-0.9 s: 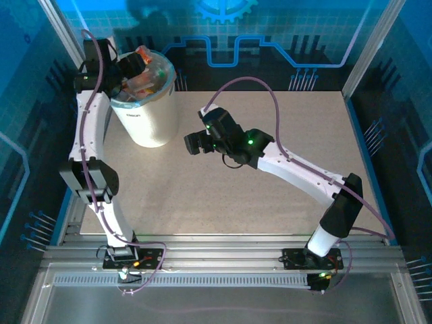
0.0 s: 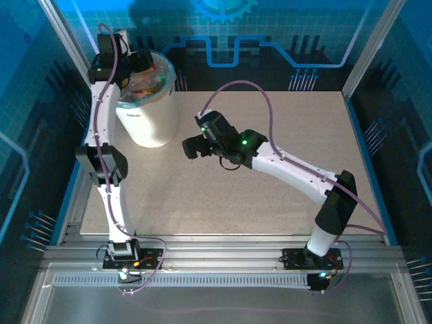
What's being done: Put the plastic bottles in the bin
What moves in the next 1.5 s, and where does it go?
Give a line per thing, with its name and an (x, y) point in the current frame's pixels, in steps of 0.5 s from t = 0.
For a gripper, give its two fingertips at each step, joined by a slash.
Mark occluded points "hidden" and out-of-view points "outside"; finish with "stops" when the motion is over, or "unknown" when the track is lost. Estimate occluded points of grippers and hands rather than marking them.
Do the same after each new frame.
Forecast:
robot's left gripper: (130, 61)/(147, 56) (115, 51)/(138, 43) (107, 144)/(130, 138) (129, 168)/(151, 163)
robot's right gripper: (188, 142)/(214, 135) (189, 133)/(216, 127) (273, 135)/(300, 136) (276, 167)/(299, 163)

